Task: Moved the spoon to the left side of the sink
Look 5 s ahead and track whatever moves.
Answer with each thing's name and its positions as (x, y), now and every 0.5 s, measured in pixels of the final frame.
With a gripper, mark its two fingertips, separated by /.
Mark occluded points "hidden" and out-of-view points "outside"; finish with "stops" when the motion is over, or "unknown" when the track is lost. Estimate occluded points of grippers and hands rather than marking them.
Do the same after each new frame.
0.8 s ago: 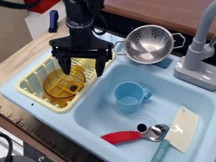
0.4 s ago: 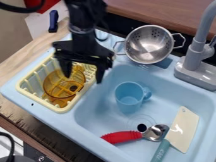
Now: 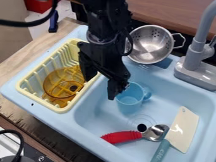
red-handled metal spoon: (136, 135) (136, 135) (136, 135) (136, 135) (136, 135) (136, 135) (135, 133) (122, 121) (110, 109) (111, 83) (91, 58)
black robot gripper: (87, 81)/(111, 99) (101, 101)/(119, 126) (110, 118)/(123, 145) (111, 125)/(123, 149) (113, 128)/(124, 149) (119, 131)/(126, 148) (121, 135)/(125, 146) (109, 129)/(114, 137) (99, 121)/(105, 128) (101, 96)/(109, 102) (81, 72)/(90, 77)

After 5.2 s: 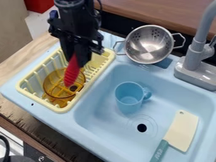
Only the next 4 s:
red-handled metal spoon: (80, 48) (58, 44) (51, 57) (45, 70) (45, 82) (46, 87) stops
black robot gripper: (70, 63)/(81, 67) (49, 59)/(58, 63) (42, 67)/(49, 73) (34, 76)/(40, 83) (31, 74)/(41, 87) (35, 71)/(49, 87) (46, 66)/(62, 82) (58, 61)/(76, 76) (66, 58)/(84, 72)

